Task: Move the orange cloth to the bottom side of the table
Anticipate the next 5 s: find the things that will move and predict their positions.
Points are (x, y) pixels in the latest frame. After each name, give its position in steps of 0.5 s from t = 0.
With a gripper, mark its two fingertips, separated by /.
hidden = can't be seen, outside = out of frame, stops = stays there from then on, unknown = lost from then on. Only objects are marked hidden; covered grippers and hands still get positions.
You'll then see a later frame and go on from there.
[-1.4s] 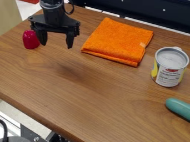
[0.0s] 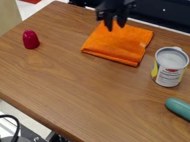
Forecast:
orange folded cloth: (118, 42) (118, 42) (116, 44) (109, 49) (100, 57) (88, 68) (76, 79) stops
black robot gripper: (110, 31)/(122, 28) (118, 36)/(124, 34) (119, 42)/(122, 41) (112, 50)/(115, 49) (103, 58)/(106, 57) (90, 69)/(93, 68) (77, 80)/(81, 79) (77, 67)/(82, 66) (77, 56)/(82, 56) (78, 46)/(84, 46) (84, 32)/(94, 33)

